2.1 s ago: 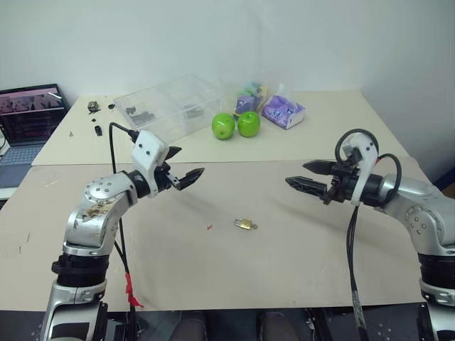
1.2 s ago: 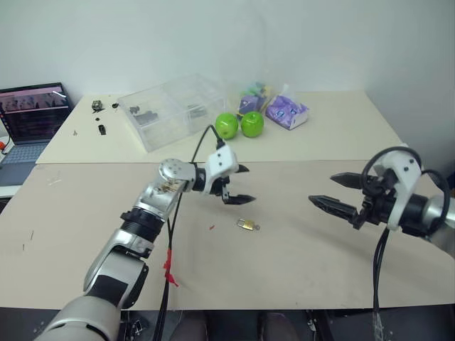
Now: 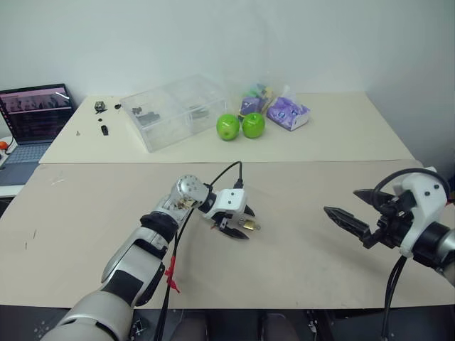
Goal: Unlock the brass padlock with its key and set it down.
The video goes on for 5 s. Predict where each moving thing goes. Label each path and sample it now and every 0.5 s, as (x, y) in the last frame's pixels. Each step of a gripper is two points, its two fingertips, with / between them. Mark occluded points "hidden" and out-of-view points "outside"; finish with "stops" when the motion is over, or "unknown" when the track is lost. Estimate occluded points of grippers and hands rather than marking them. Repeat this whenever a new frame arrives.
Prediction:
brass padlock: (248, 224) (247, 226) (246, 225) (246, 224) (250, 220) (258, 206) (262, 186) (269, 194) (264, 196) (259, 186) (260, 191)
small silver key: (257, 227) (257, 227) (256, 227) (256, 227) (260, 223) (268, 208) (273, 187) (281, 195) (276, 197) (269, 187) (271, 193)
left gripper: (255, 216)/(249, 239) (256, 222)/(254, 227) (255, 218)/(252, 233) (254, 218)/(249, 241) (257, 217)/(253, 232) (264, 203)/(262, 212) (268, 183)/(268, 193) (275, 190)/(276, 201) (270, 193)/(271, 203) (263, 186)/(266, 193) (265, 190)/(267, 198)
right gripper: (353, 192)/(323, 207) (355, 187)/(325, 202) (354, 183)/(324, 199) (354, 181)/(324, 197) (350, 182)/(321, 200) (337, 180)/(312, 204) (313, 166)/(298, 200) (290, 177)/(283, 206) (285, 186)/(279, 205) (278, 183)/(273, 199) (274, 195)/(272, 199)

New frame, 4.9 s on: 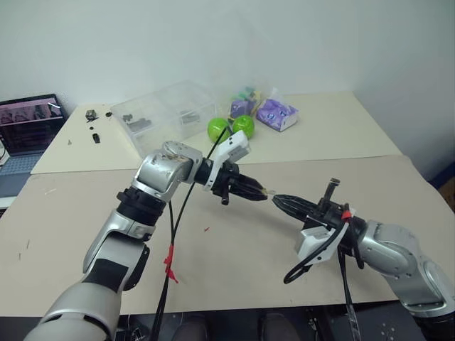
right gripper: (274, 195)/(272, 199) (275, 193)/(272, 202) (272, 191)/(269, 200) (273, 192)/(270, 200) (273, 192)/(269, 200) (270, 193)/(268, 199) (268, 194)/(266, 198) (266, 195)/(264, 199) (266, 197)/(264, 204) (266, 199)/(264, 210) (272, 192)/(269, 209)

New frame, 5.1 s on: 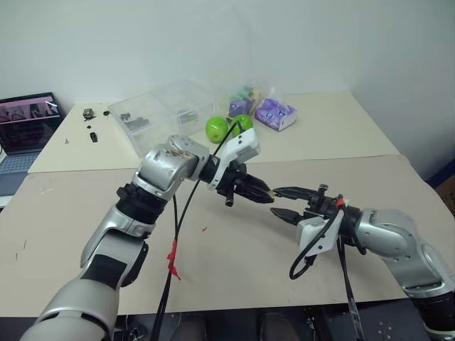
brass padlock: (267, 192) (256, 194) (264, 202) (268, 210) (268, 210) (265, 208) (265, 206) (272, 203) (274, 196) (276, 190) (276, 190)
small silver key: (278, 195) (267, 196) (275, 205) (278, 214) (278, 215) (276, 212) (277, 209) (284, 206) (286, 200) (289, 193) (289, 193)
left gripper: (272, 192)/(274, 201) (260, 194)/(263, 201) (268, 202)/(271, 210) (272, 209)/(274, 218) (272, 210)/(274, 218) (274, 206)/(276, 221) (269, 183)/(275, 208) (258, 159)/(265, 179) (258, 167)/(262, 179) (259, 175)/(259, 180) (267, 178)/(267, 181)
right gripper: (273, 190)/(270, 209) (282, 190)/(279, 209) (274, 201)/(272, 220) (271, 204)/(269, 220) (270, 208)/(267, 218) (267, 206)/(265, 215) (268, 204)/(267, 211) (277, 200)/(276, 208) (279, 194)/(277, 201) (281, 187)/(278, 194) (281, 187)/(278, 194)

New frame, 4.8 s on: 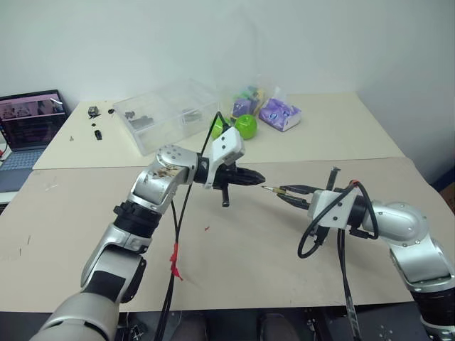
brass padlock: (274, 190) (276, 187) (271, 175) (273, 173) (281, 181) (264, 199) (249, 215) (244, 221) (240, 225) stops
small silver key: (287, 193) (289, 191) (283, 179) (285, 177) (293, 183) (276, 200) (261, 214) (255, 224) (250, 232) stops
left gripper: (264, 178)/(265, 181) (268, 178)/(269, 181) (265, 175)/(265, 178) (264, 175)/(264, 178) (247, 171)/(250, 182) (231, 161)/(236, 188) (230, 163)/(235, 195) (229, 168)/(233, 201) (227, 172)/(230, 207) (217, 184)/(217, 219) (209, 183)/(213, 215)
right gripper: (279, 187)/(277, 194) (281, 184)/(278, 192) (276, 173)/(272, 180) (277, 170)/(274, 178) (286, 177)/(283, 185) (268, 195)/(266, 201) (255, 208)/(253, 214) (255, 214)/(250, 223) (257, 218)/(250, 232) (282, 201)/(274, 228) (292, 196)/(280, 224)

